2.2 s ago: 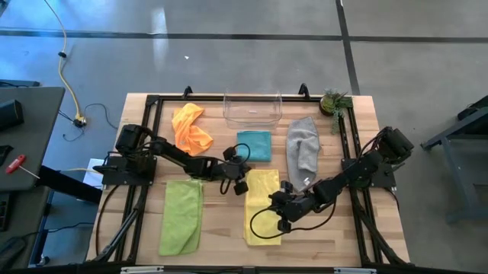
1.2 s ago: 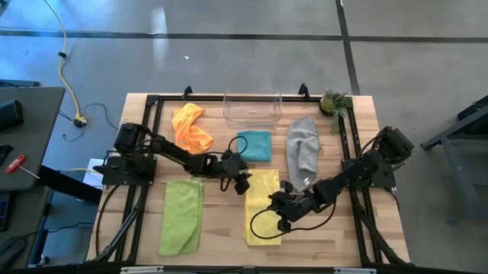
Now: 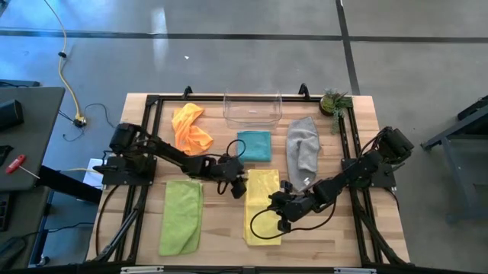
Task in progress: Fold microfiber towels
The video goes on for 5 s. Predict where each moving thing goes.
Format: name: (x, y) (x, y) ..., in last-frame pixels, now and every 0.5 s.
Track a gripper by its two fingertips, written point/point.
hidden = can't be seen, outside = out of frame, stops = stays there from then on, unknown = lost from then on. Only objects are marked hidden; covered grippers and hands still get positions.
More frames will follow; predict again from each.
robot's left gripper: (244, 172)/(248, 178) (248, 167)/(250, 171) (250, 168)/(250, 168) (245, 171)/(249, 177) (249, 171)/(249, 172) (250, 170)/(250, 170) (251, 168)/(251, 168) (250, 164)/(250, 164) (246, 163)/(248, 166) (241, 198)/(241, 202) (242, 224)/(242, 224)
robot's right gripper: (268, 209)/(268, 209) (268, 209)/(268, 209) (268, 209)/(268, 209) (268, 209)/(268, 209) (268, 209)/(268, 209) (266, 212)/(266, 212) (270, 229)/(270, 229) (267, 242)/(267, 242) (268, 243)/(267, 238) (268, 233)/(268, 226) (252, 192)/(252, 192)

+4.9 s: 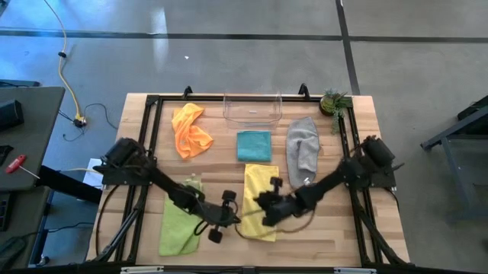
robot's left gripper: (240, 222)/(240, 222) (244, 225)/(244, 225) (240, 225)/(240, 225) (235, 230)/(234, 231) (226, 237)/(226, 237) (227, 234)/(226, 237) (227, 234)/(224, 238) (227, 234)/(224, 238) (227, 234)/(224, 238) (229, 234)/(226, 240) (234, 232)/(230, 240)
robot's right gripper: (257, 198)/(257, 198) (253, 179)/(253, 179) (258, 179)/(258, 179) (253, 185)/(253, 184) (266, 234)/(265, 225) (269, 242)/(267, 234) (268, 245)/(266, 237) (270, 248)/(267, 241) (268, 247)/(266, 243) (263, 238)/(263, 237) (262, 237)/(262, 237)

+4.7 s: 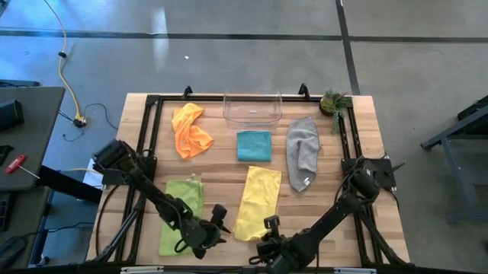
robot's left gripper: (230, 233)/(226, 241) (236, 233)/(232, 241) (241, 229)/(239, 234) (237, 233)/(237, 234) (237, 238)/(237, 238) (239, 236)/(239, 236) (239, 237)/(239, 237) (235, 236)/(233, 239) (230, 232)/(226, 240) (234, 233)/(230, 238) (229, 239)/(229, 239)
robot's right gripper: (262, 237)/(262, 237) (262, 236)/(262, 236) (259, 239)/(259, 239) (271, 245)/(271, 242) (266, 254)/(265, 240) (265, 255)/(264, 243) (261, 250)/(260, 245) (260, 247)/(260, 246) (259, 248)/(259, 248) stops

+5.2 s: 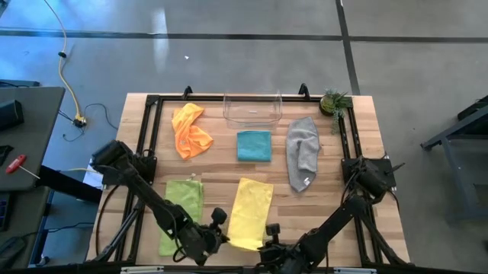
yellow microfiber towel: (250, 215) (246, 215) (247, 212) (247, 208) (247, 204) stops
robot's left gripper: (229, 241)/(229, 241) (227, 239)/(227, 239) (231, 230)/(231, 230) (233, 205)/(233, 205) (236, 192)/(236, 192) (236, 189)/(236, 189) (235, 188)/(235, 188) (234, 184)/(235, 190) (236, 196)/(236, 196) (242, 187)/(242, 187) (241, 179)/(241, 179)
robot's right gripper: (259, 251)/(259, 251) (260, 249)/(260, 249) (261, 243)/(261, 243) (263, 215)/(263, 215) (266, 198)/(266, 198) (266, 194)/(266, 194) (264, 195)/(266, 191) (268, 195)/(272, 186) (258, 199)/(258, 199) (263, 194)/(263, 194) (264, 197)/(264, 197)

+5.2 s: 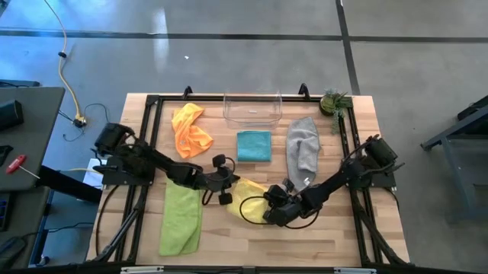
robot's left gripper: (239, 178)/(239, 178) (242, 195)/(242, 195) (239, 199)/(239, 199) (238, 207)/(238, 207) (238, 190)/(238, 190) (237, 190)/(237, 190) (249, 208)/(249, 208) (244, 210)/(244, 210) (237, 208)/(237, 208) (239, 210)/(239, 210) (246, 216)/(246, 216)
robot's right gripper: (264, 197)/(264, 197) (263, 194)/(263, 194) (271, 193)/(271, 193) (269, 196)/(269, 196) (271, 199)/(271, 199) (263, 190)/(263, 190) (252, 181)/(252, 181) (256, 172)/(256, 172) (256, 172)/(256, 172) (257, 186)/(257, 186) (265, 218)/(262, 211)

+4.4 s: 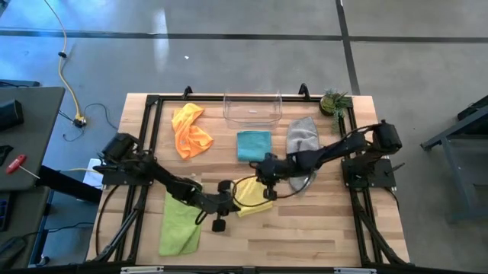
robot's left gripper: (240, 210)/(240, 210) (245, 216)/(245, 216) (247, 217)/(247, 217) (248, 216)/(248, 216) (242, 217)/(240, 223) (240, 212)/(238, 220) (241, 210)/(239, 218) (236, 209)/(235, 217) (237, 211)/(237, 213) (245, 208)/(245, 208) (250, 203)/(250, 203)
robot's right gripper: (257, 182)/(257, 182) (262, 212)/(261, 208) (266, 217)/(263, 207) (267, 214)/(264, 207) (262, 209)/(262, 209) (260, 212)/(260, 212) (256, 212)/(256, 212) (253, 214)/(253, 214) (253, 217)/(253, 215) (257, 214)/(256, 200) (256, 211)/(257, 196)

